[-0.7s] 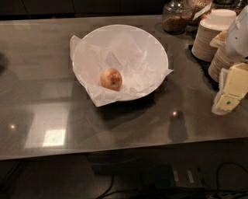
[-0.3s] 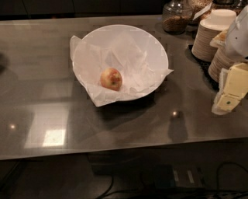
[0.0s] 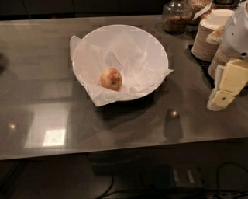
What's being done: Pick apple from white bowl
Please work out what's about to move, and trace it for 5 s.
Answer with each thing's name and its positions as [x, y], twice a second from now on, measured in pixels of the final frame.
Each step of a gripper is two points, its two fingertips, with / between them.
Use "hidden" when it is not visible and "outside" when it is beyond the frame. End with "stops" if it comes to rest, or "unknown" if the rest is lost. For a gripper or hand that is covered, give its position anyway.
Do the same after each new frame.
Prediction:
robot gripper: [213, 107]/[208, 40] [191, 94]/[183, 31] [176, 83]/[165, 23] [165, 76]/[153, 17] [155, 73]/[146, 16] [137, 76]/[126, 26] [129, 81]/[117, 38] [124, 85]/[113, 48] [121, 86]/[111, 52] [118, 85]/[110, 54] [117, 86]/[108, 56]

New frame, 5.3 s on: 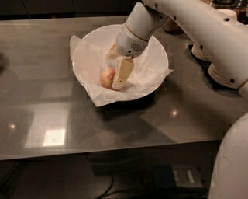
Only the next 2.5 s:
robot gripper: [116, 87]/[107, 57] [114, 90]/[106, 61] [113, 91]/[105, 66] [112, 91]/[106, 70] [112, 91]/[106, 71] [113, 88]/[107, 68]

